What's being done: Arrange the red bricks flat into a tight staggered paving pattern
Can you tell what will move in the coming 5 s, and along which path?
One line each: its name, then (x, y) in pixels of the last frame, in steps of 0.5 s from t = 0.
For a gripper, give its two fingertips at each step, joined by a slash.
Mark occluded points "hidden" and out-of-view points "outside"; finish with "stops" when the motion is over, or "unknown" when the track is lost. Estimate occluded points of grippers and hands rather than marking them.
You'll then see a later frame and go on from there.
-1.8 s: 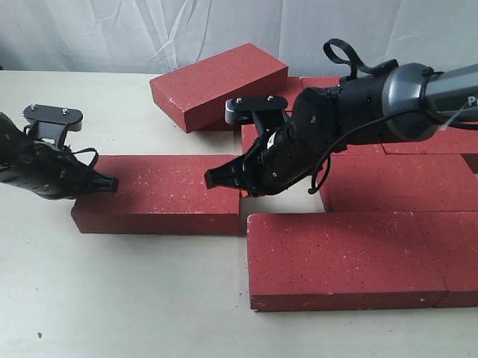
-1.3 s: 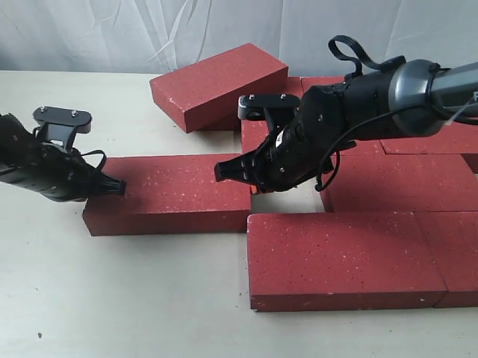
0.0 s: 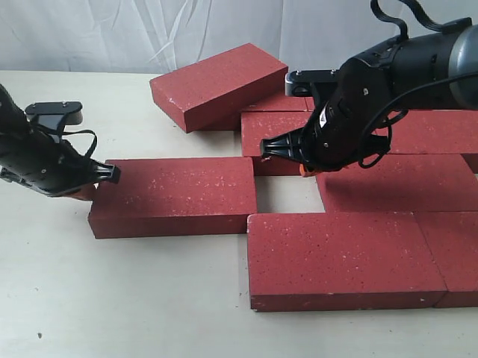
red brick: (176, 196) (197, 196) (208, 195) (210, 195) (217, 195) (231, 195) (245, 195) stops
robot's left gripper: (95, 196)/(95, 196) (119, 201)/(120, 201) (130, 196)/(130, 196) (111, 193)/(111, 193) (147, 201)/(148, 201) (171, 201)/(171, 201) (159, 210)/(160, 210) (172, 214)/(172, 214) (135, 197)/(135, 197) (122, 145)/(123, 144) (107, 113)/(107, 113)
robot's right gripper: (304, 172)/(304, 172) (304, 172)/(304, 172) (304, 172)/(304, 172) (304, 172)/(304, 172) (303, 171)/(303, 171) (303, 171)/(303, 171) (303, 171)/(303, 171) (303, 171)/(303, 171) (298, 161)/(298, 161) (322, 111)/(322, 111) (326, 78)/(326, 78)

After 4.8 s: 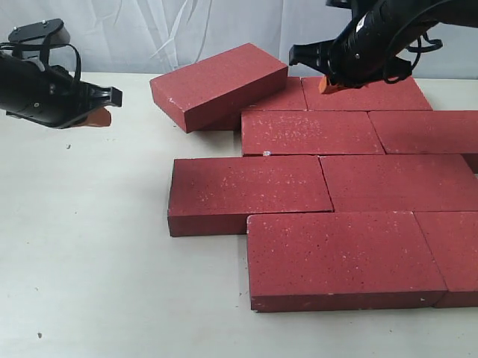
red brick: (220, 87) (220, 87) (220, 87) (224, 84) (200, 83) (155, 85) (134, 106) (125, 131) (114, 138) (118, 144) (118, 144)
robot's left gripper: (109, 120)/(110, 120) (113, 98)/(113, 98) (142, 111)/(142, 111) (164, 109)/(165, 109) (161, 117)/(162, 117) (96, 123)/(96, 123) (68, 122)/(68, 122) (64, 140)/(64, 140) (49, 137)/(49, 137) (32, 141)/(32, 141) (32, 140)/(32, 140)
robot's right gripper: (324, 90)/(324, 90) (315, 61)/(315, 61) (293, 55)/(293, 55) (283, 73)/(283, 73) (282, 41)/(282, 41) (225, 27)/(225, 27) (205, 97)/(205, 97) (193, 147)/(193, 147) (181, 155)/(181, 155) (198, 148)/(198, 148) (223, 116)/(223, 116)

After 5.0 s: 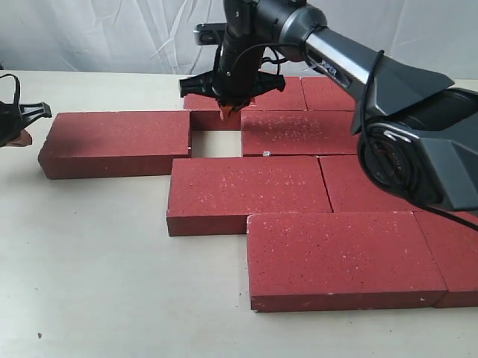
red brick: (118, 144) (143, 143) (164, 144) (170, 144) stops
robot's left gripper: (32, 140)/(32, 140) (81, 142)/(81, 142) (105, 146)/(106, 146) (94, 144)/(94, 144) (100, 143)/(101, 143) (107, 144)/(107, 143) (72, 128)/(73, 128) (58, 121)/(58, 121) (59, 101)/(59, 101) (34, 77)/(34, 77) (21, 78)/(21, 78)
robot's right gripper: (223, 116)/(223, 116) (226, 105)/(226, 105) (222, 106)/(222, 106) (222, 106)/(222, 106) (221, 93)/(221, 93) (220, 93)/(220, 93) (208, 66)/(208, 66) (187, 35)/(187, 35) (235, 54)/(235, 54) (332, 64)/(332, 64) (416, 65)/(416, 65)

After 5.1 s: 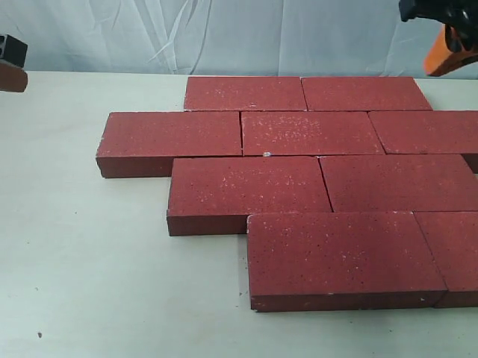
robot's left gripper: (19, 78)/(19, 78) (15, 75)/(15, 75) (14, 72)/(14, 72) (14, 72)/(14, 72) outside outside outside outside outside outside outside
robot's right gripper: (431, 68)/(431, 68) outside outside outside outside outside outside stops

